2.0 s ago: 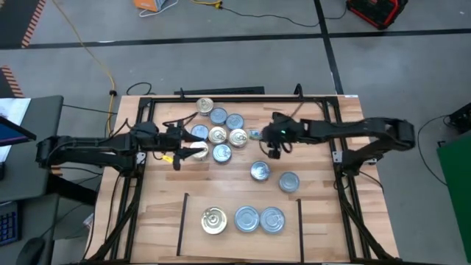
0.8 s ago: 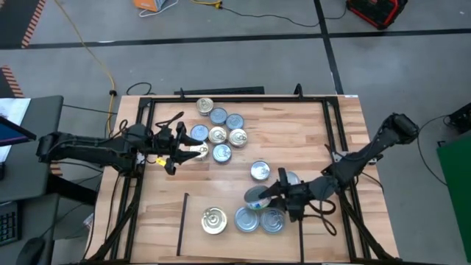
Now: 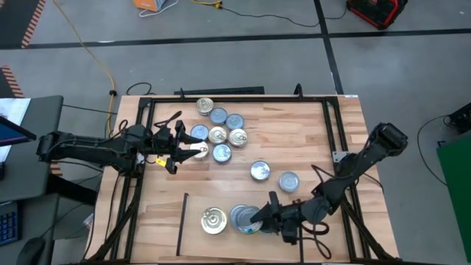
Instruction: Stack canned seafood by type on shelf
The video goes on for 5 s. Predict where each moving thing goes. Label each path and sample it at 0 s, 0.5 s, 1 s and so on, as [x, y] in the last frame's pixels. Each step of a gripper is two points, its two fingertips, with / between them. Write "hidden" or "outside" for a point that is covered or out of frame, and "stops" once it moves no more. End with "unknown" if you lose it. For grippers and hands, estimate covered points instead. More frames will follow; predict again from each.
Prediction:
silver can with green and white label: [249, 220] [251, 222] [247, 218] [243, 219] [241, 219] stops
robot's right gripper: [252, 226]/[250, 219] [255, 232]/[253, 223] [250, 224]/[247, 214] [245, 228]/[242, 218] [241, 228]/[238, 219] [242, 225]/[239, 217] [244, 231]/[240, 219] [246, 236]/[239, 219] [247, 233]/[240, 216] [250, 199]/[252, 180] [248, 198]/[251, 181]

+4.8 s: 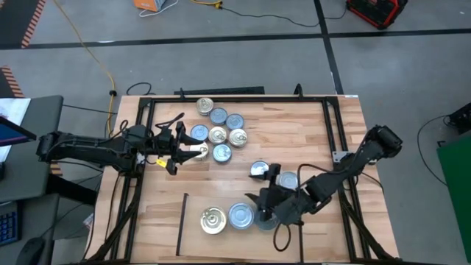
silver can with ridged lid: [266, 218] [266, 218] [272, 220] hidden hidden [276, 222] stops
robot's left gripper: [203, 143]/[202, 152] [203, 144]/[202, 152] [203, 144]/[202, 152] [203, 144]/[202, 152] [198, 143]/[196, 152] [189, 140]/[188, 149] [189, 140]/[188, 149] [191, 140]/[190, 148] [191, 136]/[191, 145] [191, 131]/[192, 139] [191, 131]/[192, 140]
robot's right gripper: [246, 194]/[249, 176] [252, 199]/[255, 182] [259, 205]/[261, 188] [254, 208]/[255, 189] [236, 218]/[233, 197] [223, 224]/[218, 205] [224, 218]/[219, 198] [247, 179]/[247, 161] [270, 157]/[275, 144] [268, 166]/[273, 154] [263, 166]/[267, 155]

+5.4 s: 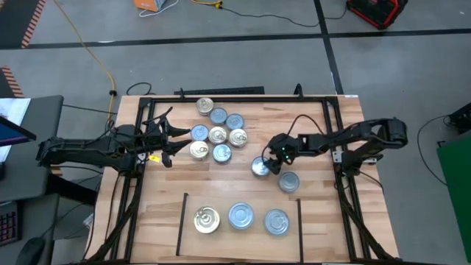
silver can with green label: [261, 166] [263, 158] [274, 141] [274, 130] [276, 123] hidden hidden hidden [275, 119] [276, 118] [284, 115]
robot's right gripper: [265, 162]/[270, 152] [270, 153]/[272, 151] [277, 146]/[277, 146] [281, 139]/[282, 138] [282, 136]/[286, 128] [270, 127]/[282, 118] [267, 123]/[279, 117] [264, 125]/[277, 118] [266, 125]/[278, 119] [272, 124]/[282, 120] [277, 124]/[280, 123]

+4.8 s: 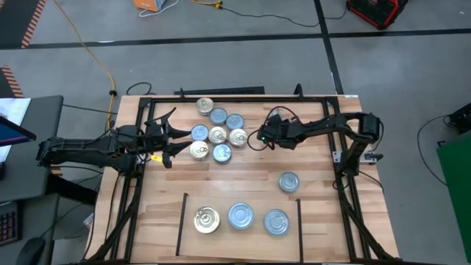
silver can with green label: [277, 116] [290, 115] [291, 119] [291, 119] [291, 121] [284, 135] [284, 135] [285, 136] [292, 134] [301, 130] hidden
robot's right gripper: [275, 124]/[282, 121] [278, 126]/[279, 125] [294, 126]/[300, 125] [293, 123]/[297, 122] [292, 129]/[296, 127] [283, 141]/[286, 138] [289, 133]/[293, 131] [293, 134]/[295, 133] [300, 134]/[301, 134] [300, 132]/[301, 132] [295, 128]/[300, 120]

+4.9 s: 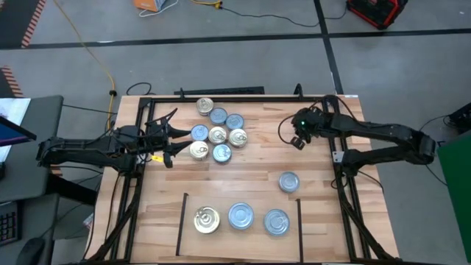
silver can with green label: hidden [298, 128] [296, 135] [296, 136] [295, 136] hidden hidden [280, 132] [288, 135] stops
robot's right gripper: [295, 129]/[298, 124] [298, 131]/[303, 118] [296, 137]/[298, 127] [297, 136]/[303, 129] [296, 139]/[299, 131] [280, 133]/[282, 126] [280, 135]/[283, 130] [284, 135]/[287, 132] [291, 139]/[293, 136] [291, 145]/[293, 142] [294, 141]/[295, 135]

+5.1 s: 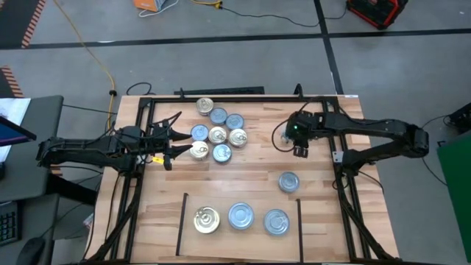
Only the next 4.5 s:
silver can with green label: [290, 135] hidden hidden [296, 138] [288, 161] [281, 195] [278, 213] [276, 218] [275, 222] [276, 222]
robot's right gripper: [292, 140]/[294, 132] [289, 144]/[285, 127] [296, 142]/[289, 131] [293, 139]/[291, 133] [281, 158]/[280, 154] [280, 204]/[277, 199] [268, 221]/[268, 216] [274, 225]/[274, 219] [270, 224]/[270, 215] [270, 224]/[272, 213]

